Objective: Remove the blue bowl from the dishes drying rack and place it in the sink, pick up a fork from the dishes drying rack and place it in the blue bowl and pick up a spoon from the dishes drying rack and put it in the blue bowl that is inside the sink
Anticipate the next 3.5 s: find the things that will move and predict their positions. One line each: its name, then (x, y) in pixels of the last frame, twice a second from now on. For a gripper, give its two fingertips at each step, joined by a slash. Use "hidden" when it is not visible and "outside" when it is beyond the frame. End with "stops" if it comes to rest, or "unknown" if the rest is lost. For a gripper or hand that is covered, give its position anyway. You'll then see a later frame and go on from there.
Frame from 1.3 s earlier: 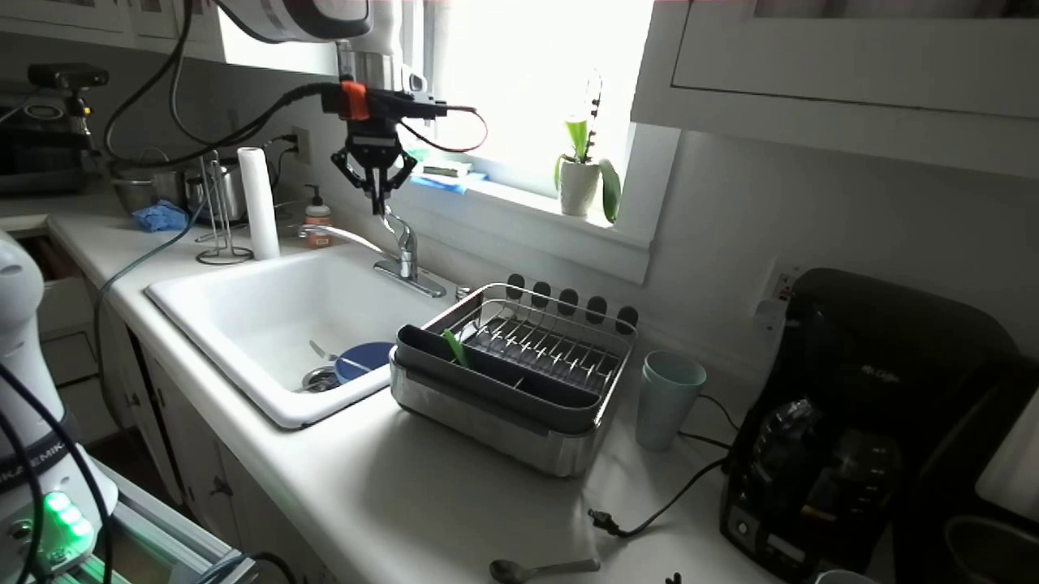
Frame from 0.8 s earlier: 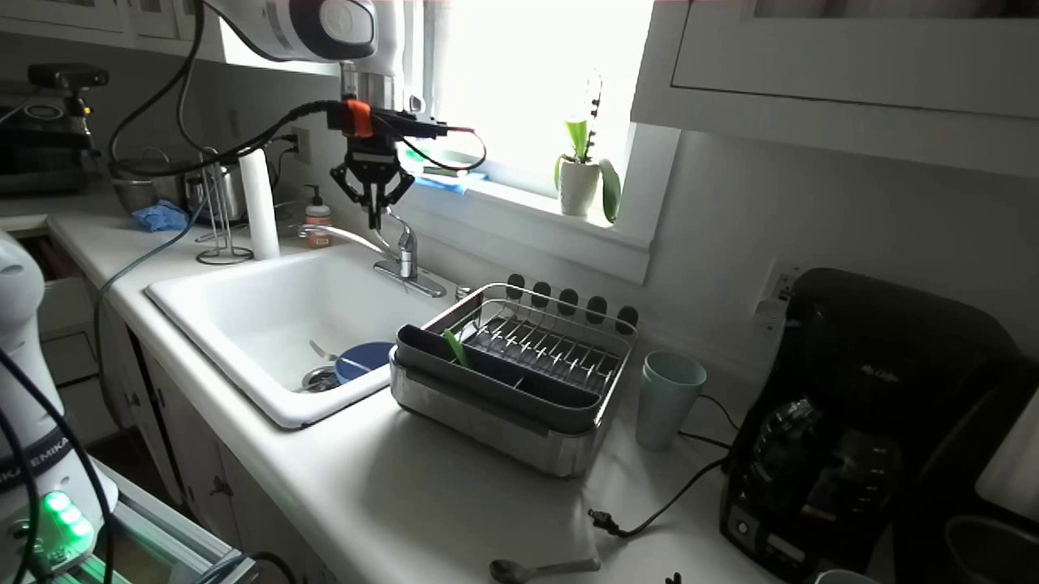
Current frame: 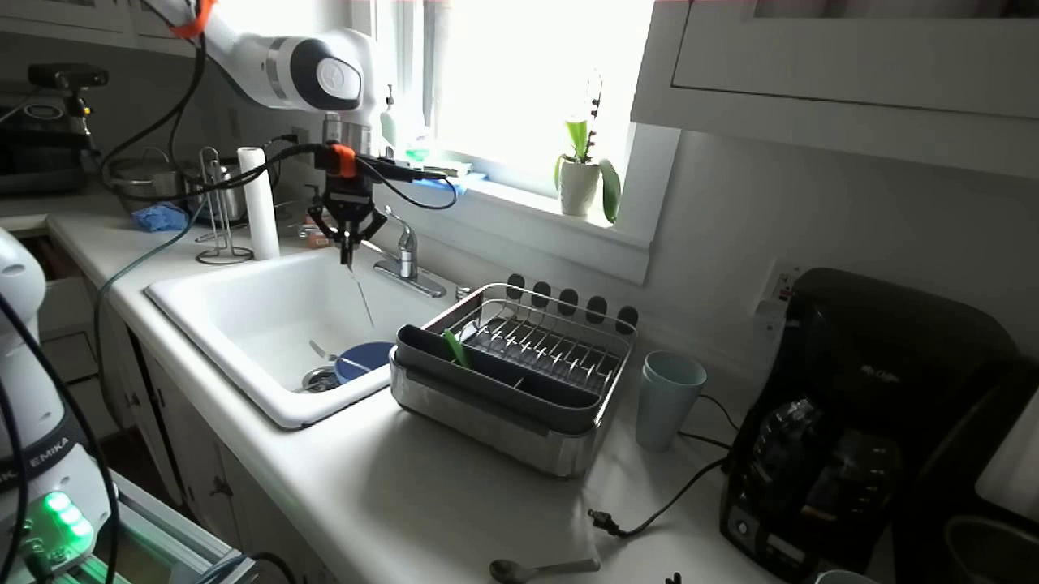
metal spoon: (359, 292) (360, 318) (365, 330) (362, 339) (356, 352) (367, 359) stops
gripper: (349, 264)/(346, 264) (350, 292)/(347, 292) (354, 308)/(351, 308) (353, 312)/(350, 312) (347, 332)/(345, 332) (363, 342)/(357, 342) (380, 338)/(353, 338) (389, 327)/(350, 326)

